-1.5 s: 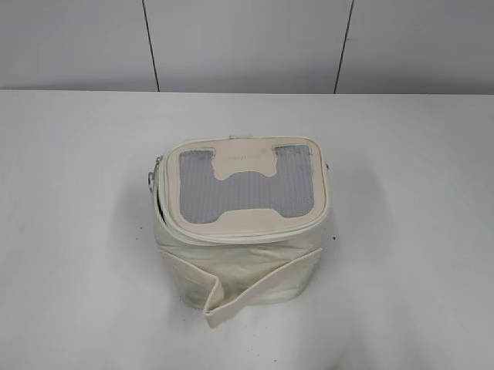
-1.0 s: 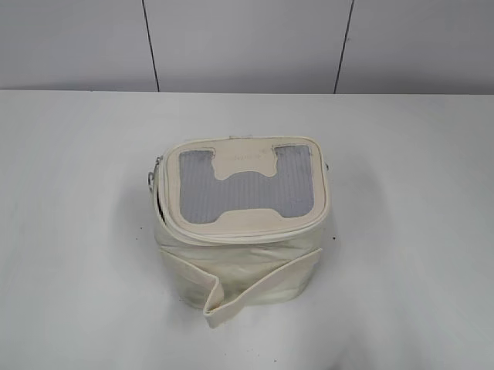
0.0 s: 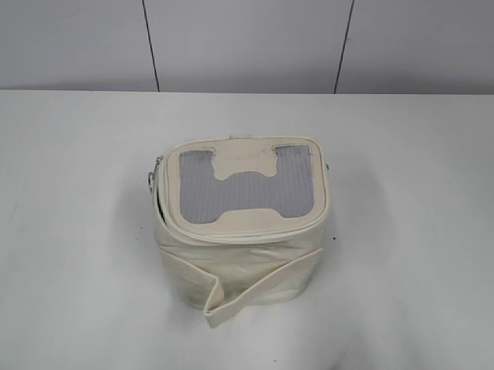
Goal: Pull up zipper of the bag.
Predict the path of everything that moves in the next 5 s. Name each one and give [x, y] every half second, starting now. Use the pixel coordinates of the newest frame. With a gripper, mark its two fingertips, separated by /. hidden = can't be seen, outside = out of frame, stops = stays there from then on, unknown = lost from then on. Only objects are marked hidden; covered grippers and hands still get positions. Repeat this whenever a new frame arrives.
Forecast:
robot's left gripper: outside outside outside outside/[4, 138] [51, 152]/[72, 151] [61, 142]/[82, 142] [67, 134]/[88, 131] [80, 137]/[100, 138] [82, 130]/[106, 133] [101, 165]/[125, 173] [114, 170]/[141, 178]
robot's right gripper: outside outside outside [489, 109]/outside [360, 61]/[376, 45] [219, 92]/[231, 74] [191, 138]/[202, 120] [186, 161]/[196, 147] [190, 157]/[192, 154] stops

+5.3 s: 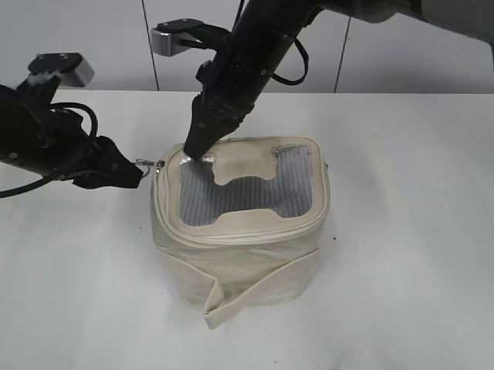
metal ring zipper pull: [147, 167] [150, 171] [144, 187] [139, 209] [144, 237] [178, 255] [234, 251] [272, 248] [249, 261] [255, 268] [259, 272]
robot's left gripper: [120, 174]/[137, 179] [141, 187]/[141, 187] [122, 195]/[122, 195] [120, 226]/[120, 226] [122, 259]/[122, 259] [158, 286]/[158, 286] [229, 277]/[229, 277] [270, 272]/[270, 272] [228, 252]/[244, 267] [194, 199]/[220, 225] [158, 88]/[191, 101]
robot's right gripper: [190, 155]/[193, 152] [193, 155]/[195, 152] [194, 155]/[197, 152] [194, 155]/[196, 153] [194, 155]/[197, 153] [194, 155]/[197, 153] [194, 155]/[196, 153] [193, 155]/[195, 153] [193, 155]/[196, 153] [191, 150]/[211, 137] [252, 99]/[274, 89]

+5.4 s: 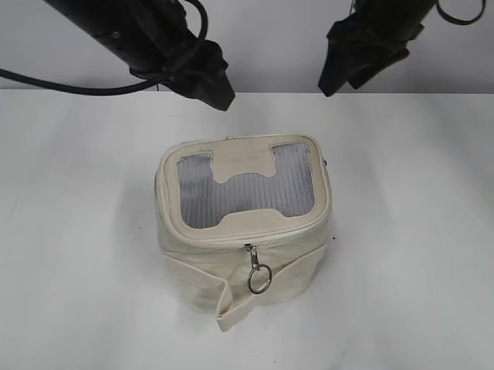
cream bag with mesh lid: [243, 221] [243, 221] [243, 221] [244, 222] [241, 224] [238, 226] [235, 227] [235, 227] [238, 225] [242, 224] [242, 225]
metal ring zipper pull: [259, 272] [259, 272] [259, 272] [259, 273] [256, 277] [251, 282] [248, 285] [247, 286] [251, 282] [257, 279] [257, 279]
robot's left gripper: [197, 89]/[227, 101] [256, 96]/[279, 108] [277, 131]/[298, 140] [285, 143]/[306, 151] [288, 152]/[292, 154] [281, 152]/[285, 154] [282, 153]/[286, 155] [284, 147]/[288, 149] [285, 139]/[292, 144] [280, 105]/[301, 120] [276, 126]/[298, 143]
robot's right gripper: [322, 92]/[346, 86] [384, 148]/[414, 146] [397, 190]/[429, 191] [404, 176]/[438, 178] [401, 170]/[434, 171] [390, 182]/[419, 176] [353, 194]/[377, 186] [345, 197]/[369, 191] stops

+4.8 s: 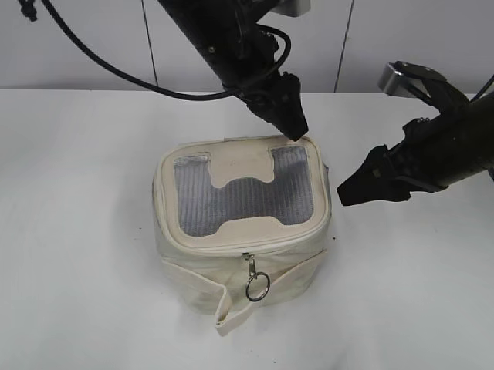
robot's left gripper: [277, 116]/[300, 133] [280, 148]/[298, 161] [287, 157]/[290, 159] [285, 154]/[288, 156] stops
robot's right gripper: [344, 197]/[368, 191] [343, 199]/[367, 193] [348, 193]/[372, 186] [339, 213]/[361, 205] [324, 202]/[342, 195] [315, 191]/[321, 188] [331, 209]/[331, 209] [341, 208]/[342, 207] [327, 203]/[344, 196] [310, 192]/[318, 188] [328, 198]/[328, 198]

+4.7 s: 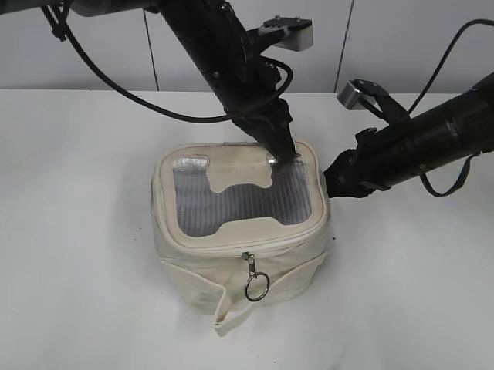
metal ring zipper pull: [256, 280] [255, 281] [253, 283] [252, 284] [242, 283] [232, 282] [228, 281] [234, 281] stops
metal ring zipper pull: hidden hidden hidden [344, 216] [297, 240] [249, 265] [219, 281] hidden [253, 282] stops
robot's left gripper: [284, 153]/[287, 155] [284, 153]/[287, 155] [284, 153]/[287, 155] [286, 155]/[289, 157] [287, 156]/[290, 159] [286, 157]/[289, 159] [286, 161]/[288, 163] [286, 159]/[289, 162] [266, 117]/[280, 130] [169, 34]/[191, 46] outside
robot's right gripper: [310, 193]/[311, 193] [339, 194]/[339, 194] [350, 217]/[350, 217] [358, 239]/[358, 238] [351, 294]/[352, 294] [264, 316]/[264, 316] [205, 315]/[205, 315] [224, 313]/[264, 269] [317, 218]/[365, 201] [420, 166]/[471, 166] outside

